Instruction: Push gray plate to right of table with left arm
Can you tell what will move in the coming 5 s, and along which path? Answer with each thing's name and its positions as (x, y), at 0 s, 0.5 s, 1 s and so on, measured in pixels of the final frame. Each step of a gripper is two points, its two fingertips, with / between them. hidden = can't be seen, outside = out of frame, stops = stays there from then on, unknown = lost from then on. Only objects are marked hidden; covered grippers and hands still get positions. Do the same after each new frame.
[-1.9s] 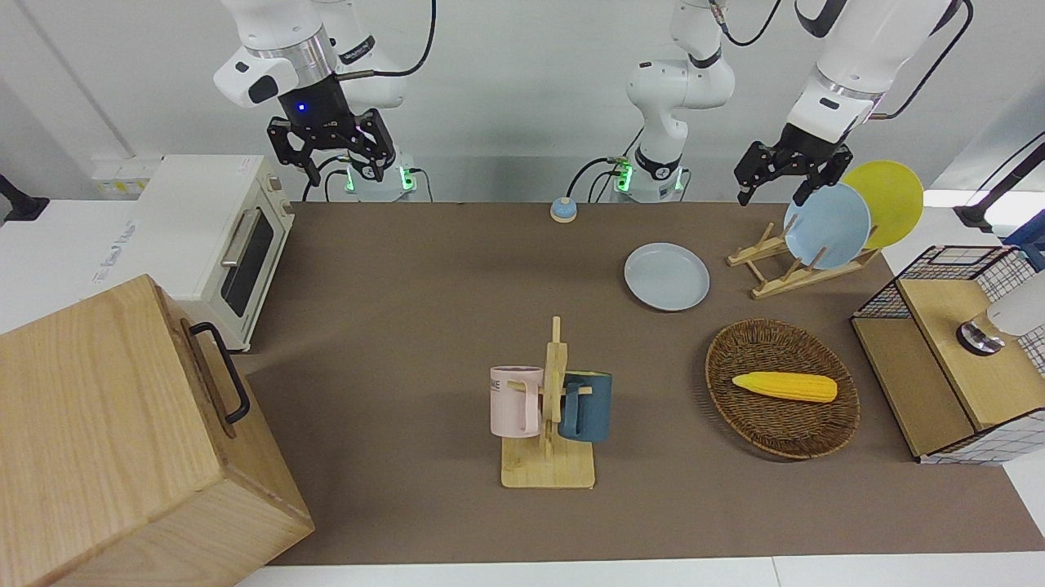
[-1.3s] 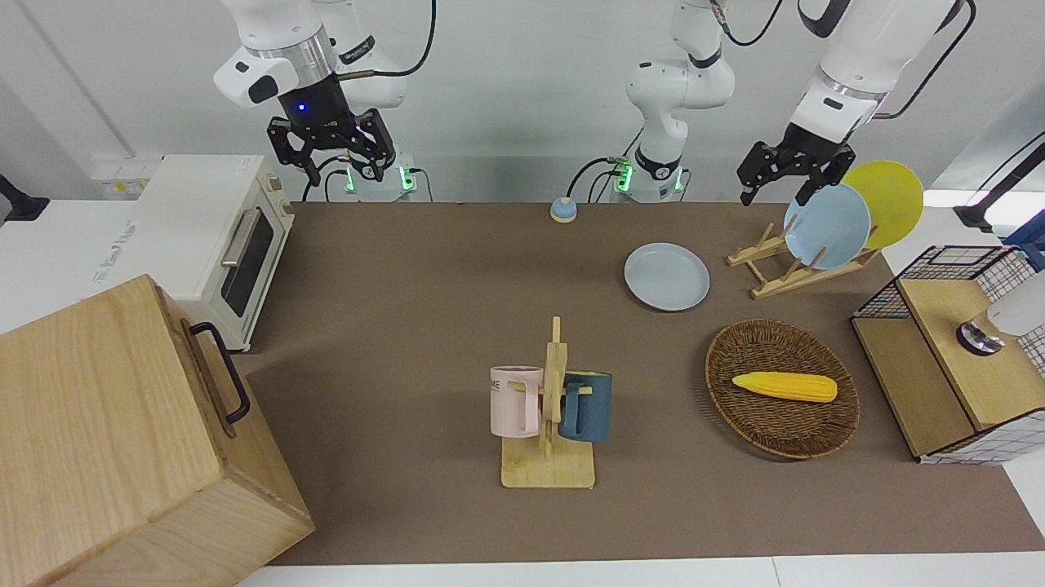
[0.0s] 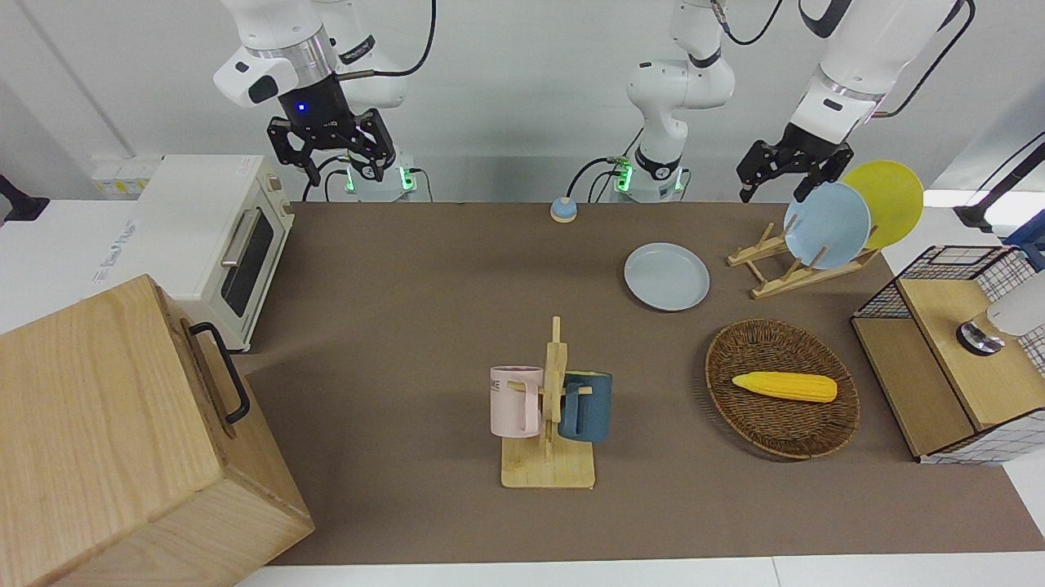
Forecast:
gray plate: (666, 276) (666, 276) (666, 276) (666, 276) (666, 276) (666, 276) (666, 276) (665, 276) (662, 277) (653, 275) (629, 274)
robot's left gripper: (745, 198)/(795, 197) (743, 195)/(793, 193) (734, 209)/(778, 206) (717, 233)/(757, 229) (710, 235)/(748, 231) (698, 247)/(733, 243) (686, 256)/(716, 252) (683, 265)/(707, 262) (692, 266)/(693, 265) (686, 266)/(687, 266) (660, 264)/(661, 264)

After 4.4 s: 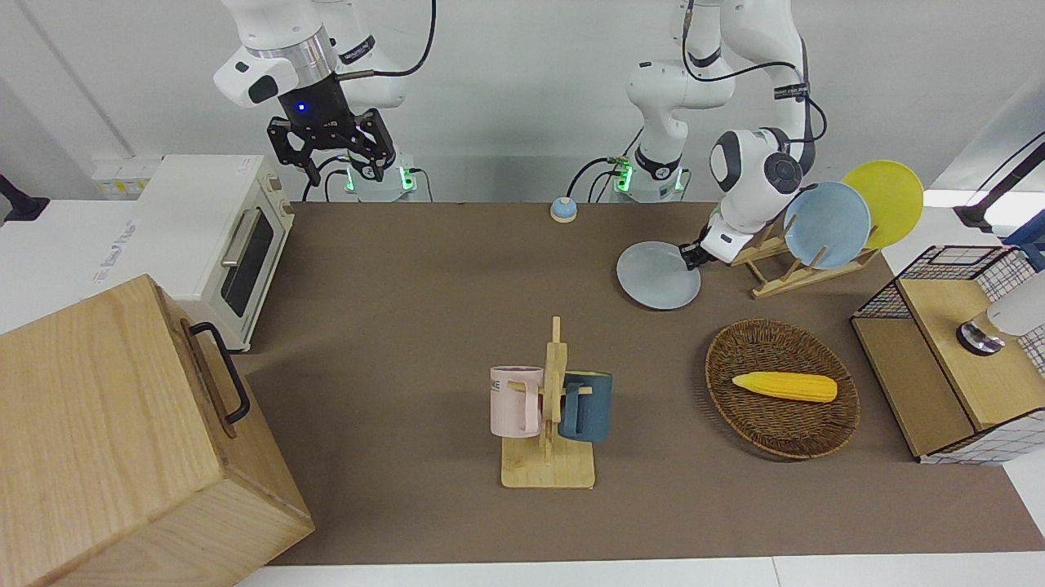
gray plate: (658, 276) (635, 274) (599, 271) (564, 269) (535, 270) (513, 274) (492, 275) (473, 275) (465, 275) stops
robot's left gripper: (689, 266)/(690, 266) (667, 265)/(668, 265) (633, 262)/(634, 261) (595, 257)/(596, 257) (565, 260)/(566, 259) (546, 261)/(547, 260) (522, 261)/(524, 260) (505, 262)/(507, 262) (495, 261)/(497, 261) (486, 263)/(500, 261) (486, 265)/(520, 260)

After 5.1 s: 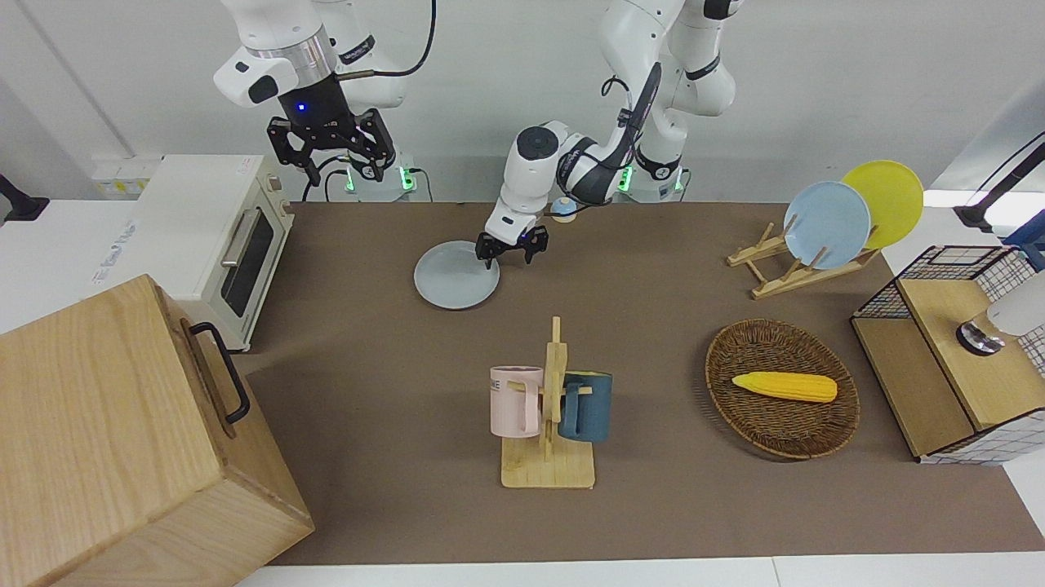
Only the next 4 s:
robot's left gripper: (489, 266)/(526, 261) (523, 273)/(562, 266) (578, 270)/(619, 265) (642, 271)/(684, 267) (684, 255)/(728, 251) (717, 245)/(761, 239) (731, 226)/(777, 219) (740, 217)/(787, 209) (740, 217)/(787, 209)

